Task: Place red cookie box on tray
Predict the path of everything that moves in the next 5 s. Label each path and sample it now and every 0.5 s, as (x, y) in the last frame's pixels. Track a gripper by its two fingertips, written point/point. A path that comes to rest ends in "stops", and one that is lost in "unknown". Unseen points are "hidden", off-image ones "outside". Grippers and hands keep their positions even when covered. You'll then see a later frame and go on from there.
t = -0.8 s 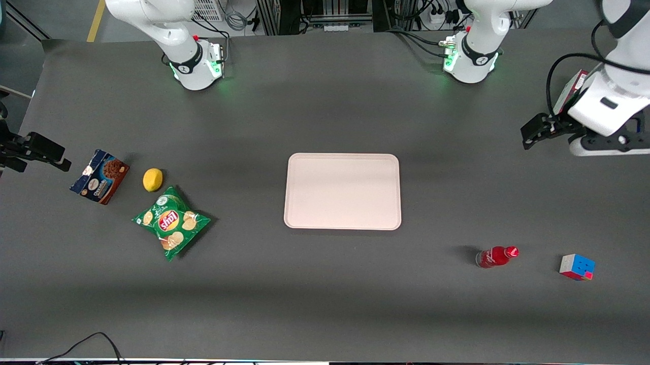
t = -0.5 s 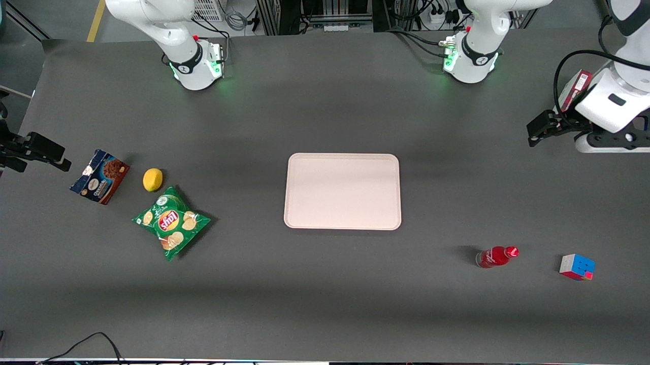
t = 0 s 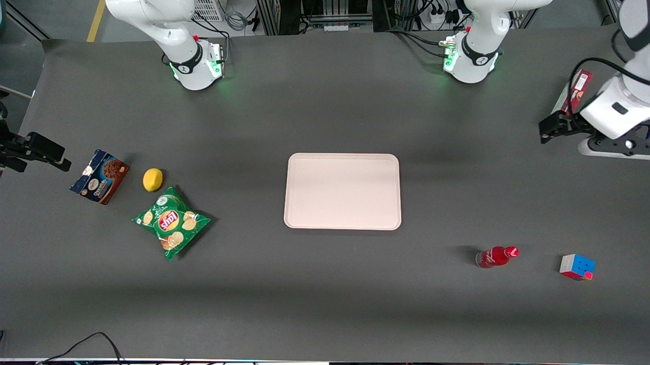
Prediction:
red cookie box: (568, 101) (568, 101) (568, 101) (568, 101) (568, 101) (568, 101) (568, 101) (568, 101) (568, 102) (571, 108) (573, 126)
gripper: (544, 140)/(586, 143) (577, 133)/(611, 142) (567, 124)/(593, 138) (578, 102)/(603, 116) (571, 97)/(595, 110) (565, 95)/(589, 109) (564, 93)/(587, 105) (561, 94)/(583, 106) (562, 97)/(576, 105) (566, 100)/(574, 105) (580, 120)/(590, 126)

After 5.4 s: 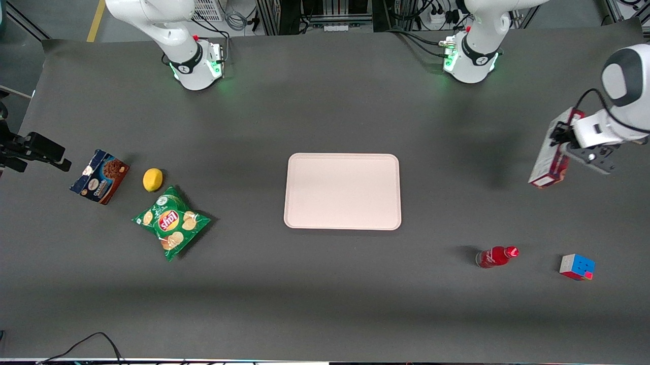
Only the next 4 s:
red cookie box: (557, 148) (498, 162) (439, 177) (391, 189) stops
gripper: (549, 144)/(560, 150) (475, 149)/(487, 152) (399, 162)/(411, 163) (383, 189)/(394, 190) (383, 189)/(393, 189) (383, 186)/(393, 186) (375, 186)/(398, 185) (373, 192)/(401, 191) (406, 197)/(439, 197)

